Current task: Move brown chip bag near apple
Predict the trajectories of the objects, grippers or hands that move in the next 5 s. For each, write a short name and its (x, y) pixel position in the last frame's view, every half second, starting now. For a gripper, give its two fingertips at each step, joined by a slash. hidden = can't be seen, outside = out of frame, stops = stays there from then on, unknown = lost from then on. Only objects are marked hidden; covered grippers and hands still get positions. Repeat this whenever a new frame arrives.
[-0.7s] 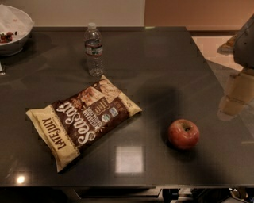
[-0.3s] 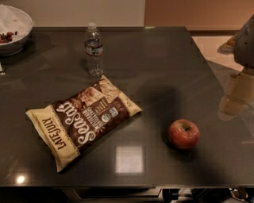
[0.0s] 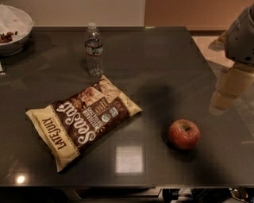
brown chip bag: (83, 119) (83, 119) (83, 119) (83, 119) (83, 119) (83, 119) (83, 119) (82, 119) (82, 120) (90, 118) (110, 113)
robot gripper: (215, 112)/(210, 47) (191, 106)/(185, 46) (166, 107)/(161, 52) (145, 110)/(142, 59) (130, 111)/(131, 64) (122, 113)/(126, 69) (113, 116)/(119, 75) (107, 116)/(113, 87) (113, 107)/(116, 95) (126, 98)/(126, 95) (144, 92)/(145, 88)

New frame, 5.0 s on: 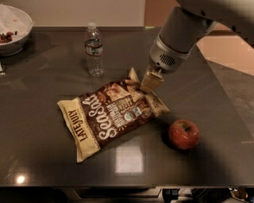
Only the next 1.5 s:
brown chip bag: (110, 113) (121, 111) (124, 110) (123, 114)
robot gripper: (144, 92)/(145, 88) (155, 90)/(155, 86) (158, 89)/(158, 85) (153, 98)/(157, 80)

